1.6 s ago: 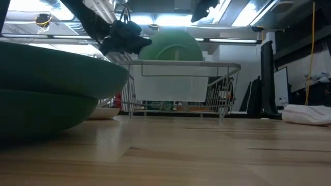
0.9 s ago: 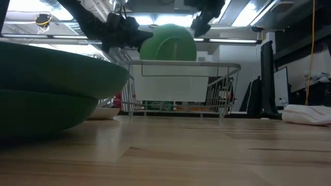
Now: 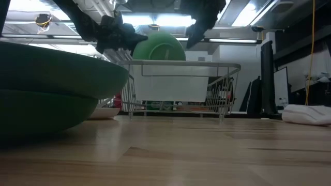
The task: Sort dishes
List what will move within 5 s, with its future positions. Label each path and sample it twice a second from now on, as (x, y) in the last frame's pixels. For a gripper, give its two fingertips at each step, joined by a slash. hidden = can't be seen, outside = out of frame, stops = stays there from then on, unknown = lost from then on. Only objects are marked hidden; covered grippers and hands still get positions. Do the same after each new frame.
green plate: (159, 58) (160, 47) (162, 36) (168, 29) (171, 26) (173, 25) (178, 27) (184, 30) (187, 31) stops
robot's left gripper: (147, 38)/(147, 38) (145, 26)/(145, 26) (139, 18)/(139, 18) (142, 11)/(142, 11) (142, 7)/(142, 7) (141, 6)/(141, 6) (154, 7)/(149, 3) outside outside outside (144, 7)/(144, 8)
robot's right gripper: (192, 39)/(187, 47) (189, 21)/(190, 24) (193, 2)/(191, 9) (196, 3)/(193, 11) (199, 6)/(194, 16) (198, 5)/(197, 8) (197, 2)/(196, 4) (197, 6)/(197, 7) (196, 7)/(196, 7) (196, 7)/(196, 7) outside

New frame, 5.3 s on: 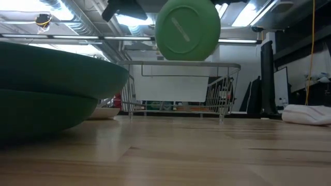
green plate: (188, 29) (177, 12) (170, 1) (169, 1) (171, 1) (170, 0) (167, 0) (164, 0) (164, 0) (163, 0) (160, 4)
robot's left gripper: (146, 19)/(146, 19) (145, 19)/(144, 22) (141, 5)/(143, 9) (141, 12)/(143, 12) (138, 7)/(138, 4) outside outside outside outside outside outside

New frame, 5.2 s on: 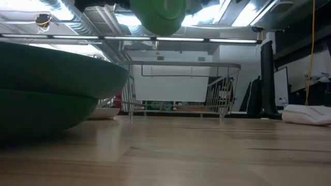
green plate: (158, 7) (157, 28) (159, 40) (160, 42) (164, 47) (167, 53) (167, 60) (165, 68) stops
white wire dish rack: (179, 89) (179, 89) (179, 89) (180, 88) (192, 88) (204, 87) stops
robot's left gripper: outside (137, 16)/(137, 16) (141, 29)/(141, 29) (141, 29)/(141, 29) (140, 25)/(140, 25) (147, 37)/(147, 37) (149, 45)/(149, 45) (147, 52)/(147, 52) (145, 54)/(145, 54) (147, 58)/(147, 58) (150, 55)/(150, 55)
robot's right gripper: outside (194, 16)/(191, 22) (214, 56)/(212, 61) (253, 76)/(250, 79) (273, 73)/(268, 75) (277, 71)/(270, 72) (275, 71)/(269, 71) (272, 71)/(266, 71) (272, 67)/(265, 67) (261, 62)/(257, 61) (201, 45)/(199, 47)

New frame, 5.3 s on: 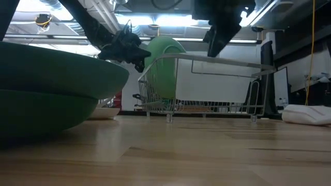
green plate: (167, 68) (170, 69) (172, 70) (174, 72) (175, 74) (177, 71) (174, 73) (170, 73) stops
white wire dish rack: (205, 87) (216, 86) (220, 86) (220, 86) (223, 84) (222, 77) (222, 80) (218, 81) (217, 84) stops
robot's left gripper: (150, 55)/(150, 55) (150, 54)/(150, 54) (151, 54)/(151, 54) (155, 65)/(155, 64) (154, 71)/(154, 70) (157, 76)/(156, 75) (156, 77)/(156, 76) (154, 78)/(152, 75) (152, 76)/(150, 74) (154, 76)/(152, 74) (154, 75)/(153, 74)
robot's right gripper: (212, 59)/(209, 62) (257, 71)/(252, 74) (271, 71)/(264, 73) (272, 70)/(265, 73) (280, 67)/(273, 70) (270, 57)/(263, 60) (267, 61)/(261, 65) (265, 62)/(259, 65) stops

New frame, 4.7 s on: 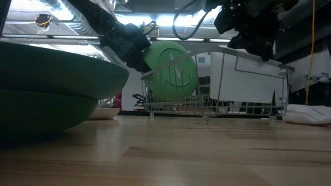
green plate: (171, 71) (170, 71) (167, 58) (163, 40) (157, 23) (148, 11) (150, 8) (158, 9) (160, 11) (162, 13) (163, 16)
robot's left gripper: (154, 75)/(152, 74) (154, 74)/(154, 74) (154, 66)/(154, 66) (152, 47)/(152, 47) (146, 41)/(146, 41) (138, 30)/(138, 30) (138, 31)/(138, 31) (138, 34)/(138, 34) (136, 39)/(136, 39) (138, 36)/(138, 36) (139, 36)/(138, 36)
robot's right gripper: (264, 62)/(258, 66) (264, 62)/(258, 65) (264, 58)/(258, 62) (240, 29)/(235, 34) outside outside outside outside outside/(192, 3) (189, 3)/(193, 7) (188, 10)/(193, 14)

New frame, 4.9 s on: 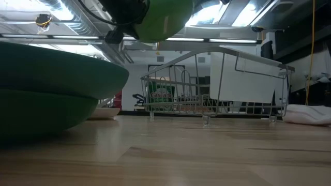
green plate: (162, 13) (163, 23) (165, 29) (168, 33) (170, 37) (179, 43) (182, 45) (181, 45) (179, 43) (177, 42) (174, 41)
robot's left gripper: (138, 36)/(138, 36) (138, 38)/(136, 40) (137, 37)/(136, 42) (135, 40)/(134, 44) (135, 38)/(134, 43) (135, 38)/(134, 43) (138, 44)/(141, 45) (148, 29)/(152, 29) (151, 31)/(154, 30) stops
robot's right gripper: (189, 5)/(193, 9) (189, 19)/(191, 20) (190, 24)/(191, 24) (189, 26)/(189, 26) (189, 27)/(189, 27) (194, 28)/(194, 28) (192, 26)/(192, 26) (191, 26)/(191, 26) (188, 26)/(189, 26) stops

